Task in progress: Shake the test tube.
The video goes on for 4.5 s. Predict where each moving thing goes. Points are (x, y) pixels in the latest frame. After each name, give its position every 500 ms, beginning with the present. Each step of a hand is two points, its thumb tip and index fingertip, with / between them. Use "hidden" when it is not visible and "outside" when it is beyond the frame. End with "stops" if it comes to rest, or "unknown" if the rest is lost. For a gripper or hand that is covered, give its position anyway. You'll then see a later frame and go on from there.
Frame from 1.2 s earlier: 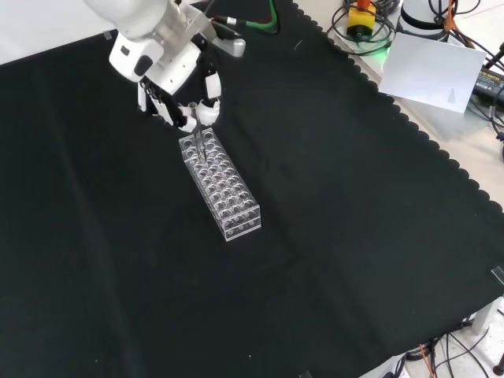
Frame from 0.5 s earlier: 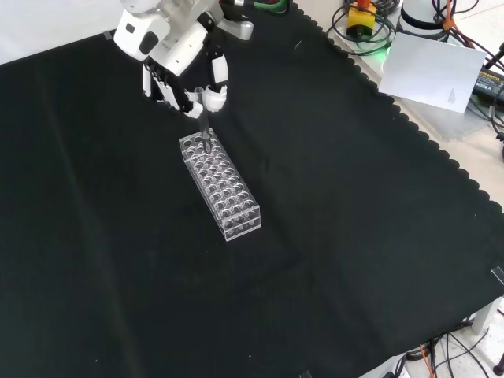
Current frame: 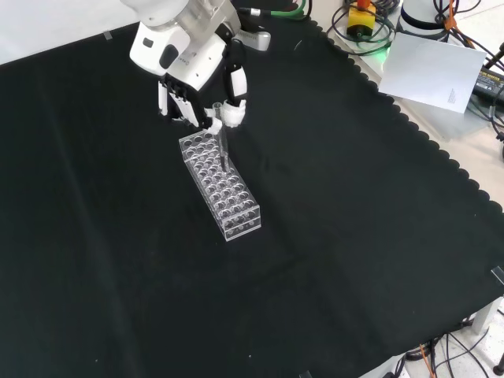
clear test tube: (221, 137) (206, 116) (192, 95) (187, 91) (198, 113) (208, 135) (204, 129) (190, 108) (187, 104) (191, 112)
white five-fingered robot hand: (225, 115)/(218, 127) (211, 95)/(203, 106) (196, 76)/(187, 85) (192, 72)/(182, 81) (202, 93)/(193, 103) (212, 114)/(204, 124) (207, 109)/(199, 120) (193, 90)/(185, 99) (190, 86)/(181, 95) (194, 94)/(186, 104)

